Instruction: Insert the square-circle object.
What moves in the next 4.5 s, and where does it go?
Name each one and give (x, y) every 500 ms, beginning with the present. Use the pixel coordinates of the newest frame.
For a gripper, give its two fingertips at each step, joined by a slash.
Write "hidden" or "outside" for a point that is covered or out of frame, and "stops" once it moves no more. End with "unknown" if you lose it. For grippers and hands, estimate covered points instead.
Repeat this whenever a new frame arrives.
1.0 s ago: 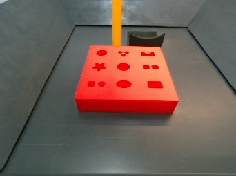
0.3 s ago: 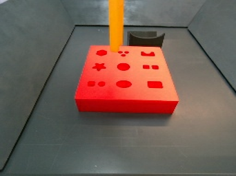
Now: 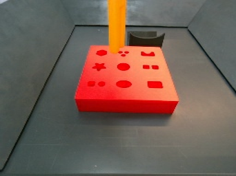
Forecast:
orange square-circle peg: (117, 6) (114, 14) (111, 24) (102, 30) (95, 37) (94, 46) (93, 54) (92, 58) (92, 68) (92, 76)
gripper: outside outside (115, 3)/outside (106, 19)/(108, 12) (92, 23)/(96, 15) (91, 33)/(94, 25) (89, 42)/(93, 34) (87, 46)/(91, 37) (88, 58)/(92, 49) (88, 70)/(92, 60)

